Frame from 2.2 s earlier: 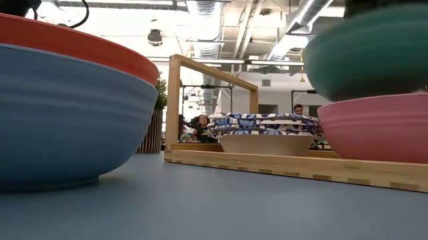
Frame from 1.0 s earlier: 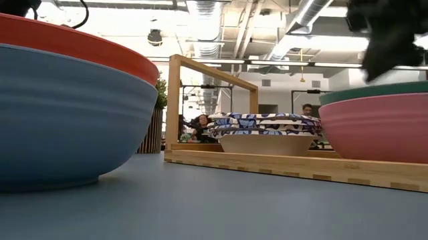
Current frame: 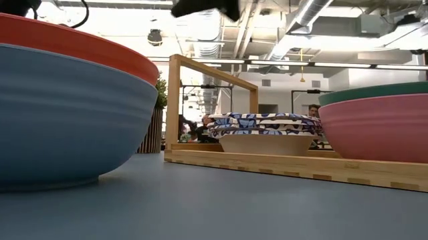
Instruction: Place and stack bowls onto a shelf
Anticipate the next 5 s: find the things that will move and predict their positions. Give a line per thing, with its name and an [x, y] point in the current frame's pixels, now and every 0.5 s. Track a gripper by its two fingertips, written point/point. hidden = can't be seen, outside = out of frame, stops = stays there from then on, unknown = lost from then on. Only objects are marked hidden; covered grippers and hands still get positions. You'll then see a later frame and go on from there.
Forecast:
red bowl: [47, 90] [47, 90] [47, 90] [51, 85] [49, 86] [50, 86] [51, 85] [53, 85] [63, 80] [63, 76] [60, 51]
blue bowl: [47, 116] [47, 116] [47, 116] [49, 112] [49, 114] [50, 114] [51, 113] [52, 112] [59, 105] [61, 102] [57, 74]
right gripper: [173, 15]/[179, 7] [144, 44]/[160, 48] [115, 73]/[142, 89] [133, 75]/[144, 83] [131, 76]/[145, 85] [132, 76]/[146, 85] [133, 76]/[147, 85] [132, 77]/[145, 87] [133, 79]/[143, 87] [134, 71]/[143, 77] [133, 58]/[144, 65]

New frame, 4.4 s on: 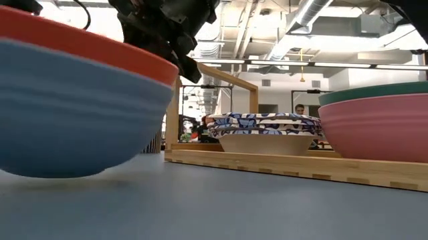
red bowl: [64, 81] [60, 56] [57, 31] [53, 5] [60, 59] [58, 95] [72, 95] [77, 94] stops
blue bowl: [62, 108] [58, 80] [54, 52] [51, 23] [61, 84] [64, 122] [72, 123] [76, 121] stops
right gripper: [134, 73]/[143, 80] [133, 60]/[144, 67] [133, 48]/[144, 54] [132, 35]/[145, 41] [128, 51]/[142, 60] [123, 63]/[138, 73] [140, 75]/[151, 82] [146, 75]/[156, 80] outside [70, 0]/[85, 24] [69, 6]/[85, 30]

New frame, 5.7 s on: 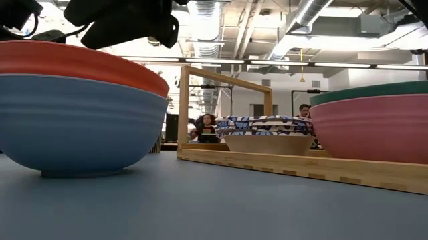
red bowl: [75, 97] [75, 97] [75, 97] [85, 92] [118, 75] [196, 41] [332, 41] [383, 63] [389, 85] [392, 100] [392, 100]
blue bowl: [76, 124] [76, 124] [76, 124] [84, 118] [100, 110] [92, 126] stops
right gripper: [67, 19]/[84, 45] [52, 26]/[76, 51] [44, 50]/[71, 64] [68, 52]/[78, 53] [102, 33]/[109, 31] [177, 6]/[184, 3] [293, 16]/[299, 14] [326, 51]/[334, 48] [327, 66]/[335, 63] outside [99, 53]/[108, 71]

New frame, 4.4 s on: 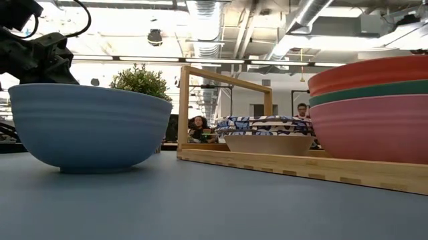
blue bowl: [91, 127] [91, 127] [115, 109] [155, 80] [195, 50] [258, 45] [326, 46] [382, 49] [388, 60] stops
right gripper: outside [99, 53]/[108, 71] [117, 44]/[126, 57] [148, 29]/[155, 35] [178, 14]/[185, 13] [227, 15]/[234, 13] [279, 21]/[287, 18] [322, 24]/[330, 22] [324, 16]/[336, 19] [324, 19]/[332, 20] [327, 21]/[333, 21]

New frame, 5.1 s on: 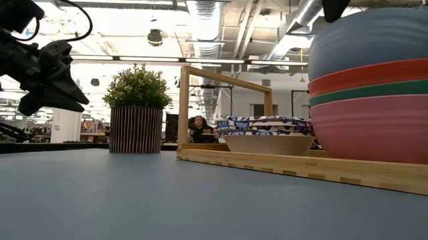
blue bowl: [388, 60] [388, 61] [390, 78] [391, 89] stops
left gripper: [89, 102]/[84, 111] [89, 103]/[84, 111] [89, 103]/[84, 111] [88, 101]/[84, 110] [97, 82]/[93, 93] [106, 55]/[103, 68] [104, 19]/[107, 29] outside [39, 5]/[41, 9] [53, 12]/[57, 24] [72, 27]/[78, 40]
right gripper: [328, 21]/[334, 21] [326, 36]/[332, 35] [319, 50]/[325, 50] [295, 40]/[302, 39] outside outside outside [344, 10]/[356, 5] [346, 32]/[358, 27] [339, 51]/[347, 48] [336, 58]/[342, 56]

